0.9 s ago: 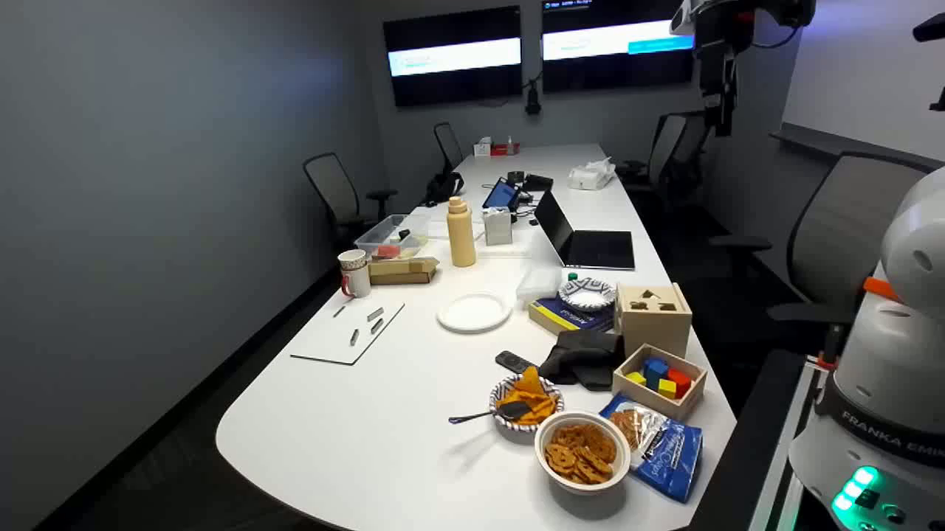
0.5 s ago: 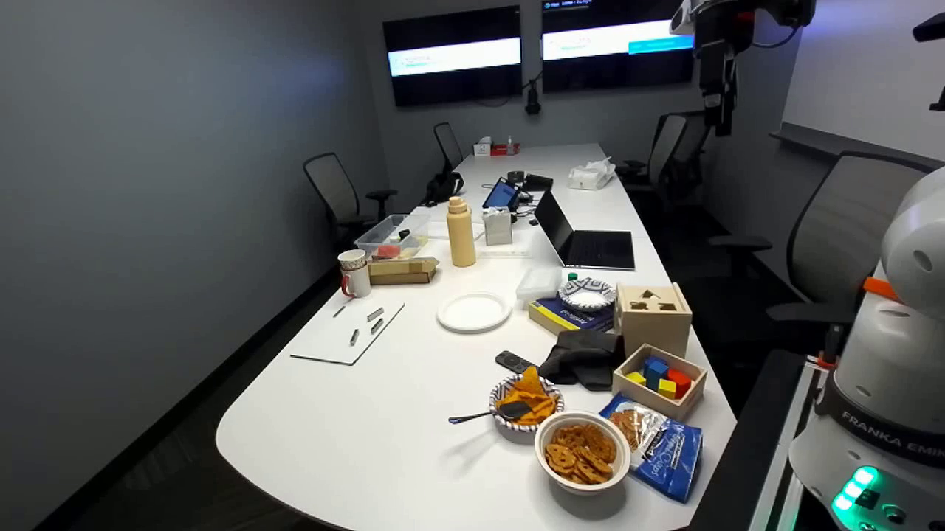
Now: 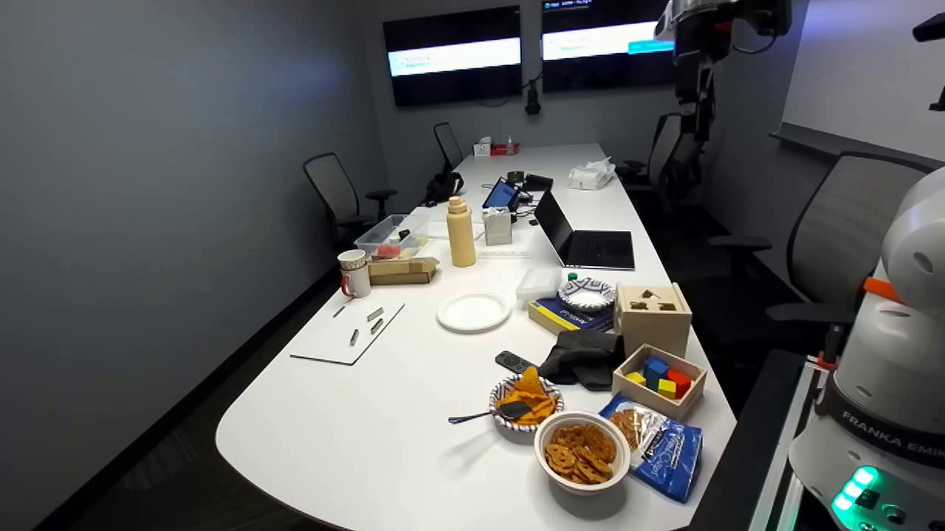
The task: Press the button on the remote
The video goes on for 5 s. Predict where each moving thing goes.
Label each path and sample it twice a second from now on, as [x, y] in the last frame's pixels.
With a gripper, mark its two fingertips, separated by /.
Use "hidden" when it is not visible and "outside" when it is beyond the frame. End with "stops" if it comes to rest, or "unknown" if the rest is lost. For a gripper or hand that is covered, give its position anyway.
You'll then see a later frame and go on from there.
gripper: [701, 142]/[689, 135] [604, 183]/[583, 188] [566, 229]/[538, 239] [559, 265]/[530, 276] [545, 293]/[518, 306] [530, 316]/[504, 329] [521, 336]/[508, 344] [518, 347]/[517, 347] [517, 353]/[517, 354] [517, 358]/[517, 358] [519, 362]/[519, 362]

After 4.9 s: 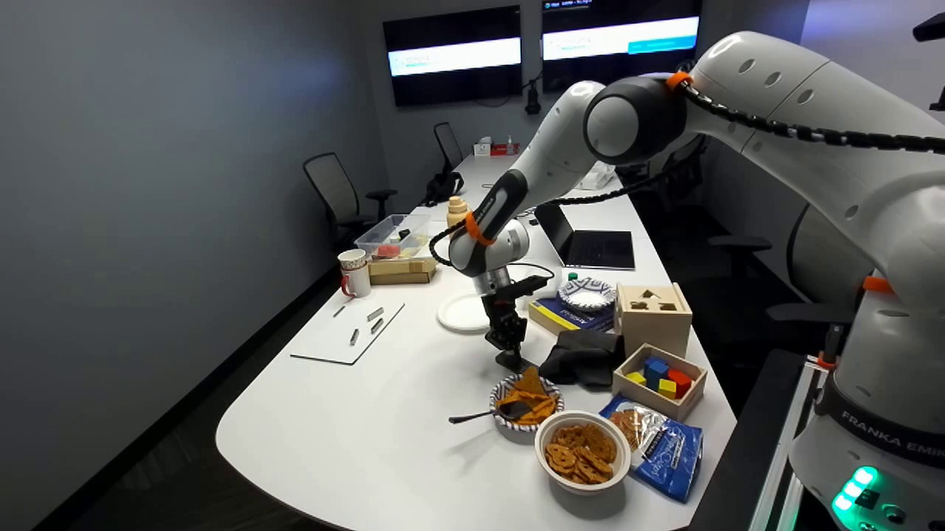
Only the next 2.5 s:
gripper: [519, 362]/[519, 362] [519, 362]/[519, 362] [522, 363]/[522, 363] [517, 356]/[517, 356] [503, 321]/[499, 323] [504, 282]/[487, 290]

